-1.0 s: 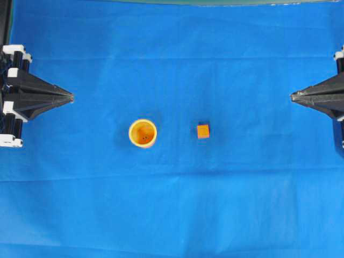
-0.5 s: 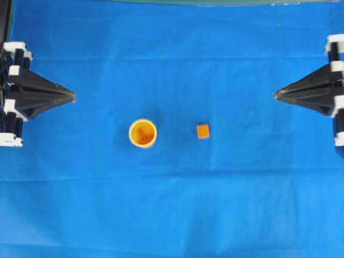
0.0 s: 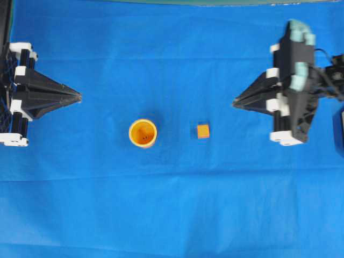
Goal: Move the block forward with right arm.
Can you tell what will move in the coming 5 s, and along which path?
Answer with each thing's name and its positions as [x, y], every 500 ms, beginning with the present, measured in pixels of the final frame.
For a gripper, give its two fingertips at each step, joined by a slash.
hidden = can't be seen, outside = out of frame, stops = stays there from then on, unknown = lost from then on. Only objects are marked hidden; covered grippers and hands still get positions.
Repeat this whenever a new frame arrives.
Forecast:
orange block: [203, 131] [203, 131] [203, 131] [203, 131] [203, 131] [203, 131] [203, 131] [204, 129] [209, 125] hidden hidden
robot's left gripper: [68, 103]/[67, 109] [66, 101]/[65, 107] [65, 100]/[65, 107] [64, 99]/[64, 106] stops
robot's right gripper: [223, 113]/[224, 100] [208, 117]/[209, 105] [203, 129]/[203, 108] [196, 147]/[196, 115] [192, 152]/[192, 120] [191, 152]/[190, 121] [191, 152]/[190, 123] [190, 147]/[190, 124] [201, 144]/[200, 117] [208, 167]/[204, 137] [211, 197]/[206, 165]

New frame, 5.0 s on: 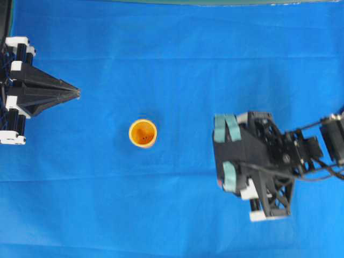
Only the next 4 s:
robot's right gripper: [211, 198]/[206, 166] [213, 242]/[206, 207] outside/[194, 243] outside/[194, 254] outside/[195, 254] outside/[196, 256] outside stops

